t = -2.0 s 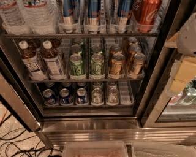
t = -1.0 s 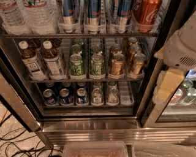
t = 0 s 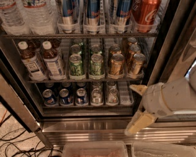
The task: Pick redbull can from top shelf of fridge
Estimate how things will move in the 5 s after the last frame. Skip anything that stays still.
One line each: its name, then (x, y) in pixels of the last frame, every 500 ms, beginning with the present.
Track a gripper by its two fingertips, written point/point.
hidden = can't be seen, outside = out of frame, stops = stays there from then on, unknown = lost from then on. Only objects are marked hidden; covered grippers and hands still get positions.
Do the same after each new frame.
robot gripper with yellow fingers: (127, 133)/(130, 87) (110, 135)/(116, 87) (101, 134)/(108, 84) (96, 130)/(107, 81) (95, 123)/(113, 79) (93, 117)/(118, 77) (97, 108)/(129, 76) (100, 105)/(133, 78) (99, 105)/(132, 78) (93, 105)/(127, 77) (84, 103)/(118, 73)

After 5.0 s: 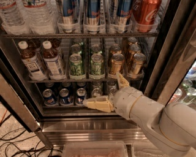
robot gripper with yellow fingers: (84, 103)/(118, 73) (76, 94)/(112, 65) (70, 84)/(109, 54) (65, 73)/(108, 42) (64, 60)/(109, 30) (62, 52)/(108, 25) (61, 49)/(107, 23) (62, 51)/(110, 26) (61, 48)/(112, 24) (70, 41)/(101, 27) (82, 34)/(89, 31)

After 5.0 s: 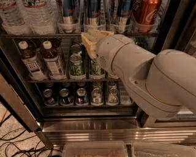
blue and silver Red Bull can: (94, 15) (94, 15) (94, 15) (94, 15) (94, 15) (94, 15) (94, 15) (93, 14) (95, 14) (98, 13) (100, 13)
robot gripper with yellow fingers: (82, 34)/(89, 31) (77, 36)/(93, 29) (73, 38)/(98, 27) (69, 36)/(93, 25) (65, 34)/(90, 21) (61, 29)/(86, 16) (58, 26)/(83, 13) (56, 26)/(81, 13) (56, 25)/(80, 12) (57, 23)/(80, 11) (57, 21)/(80, 9)

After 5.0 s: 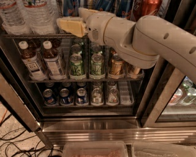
blue and silver Red Bull can: (68, 14) (68, 14) (68, 14) (68, 14) (67, 14) (68, 14) (68, 14) (67, 13) (67, 10) (64, 7) (62, 6)
robot gripper with yellow fingers: (57, 21)/(80, 9) (56, 22)/(78, 10) (56, 22)/(77, 10) (53, 20)/(75, 7) (53, 17)/(73, 6) (55, 15)/(73, 5) (56, 13)/(72, 5) (56, 12)/(72, 4) (55, 9)/(72, 1) (52, 7)/(69, 0) (49, 4)/(67, 0)

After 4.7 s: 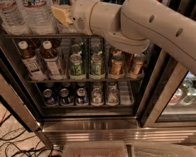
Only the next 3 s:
blue and silver Red Bull can: (64, 7) (62, 5) (62, 7) (63, 13) (67, 25) (76, 41) (84, 58)
robot gripper with yellow fingers: (51, 6)/(69, 0) (47, 3)/(66, 0) (47, 4)/(66, 0) (50, 12)/(69, 4) (56, 28)/(73, 16) (65, 45)/(82, 33) (73, 63)/(91, 50)

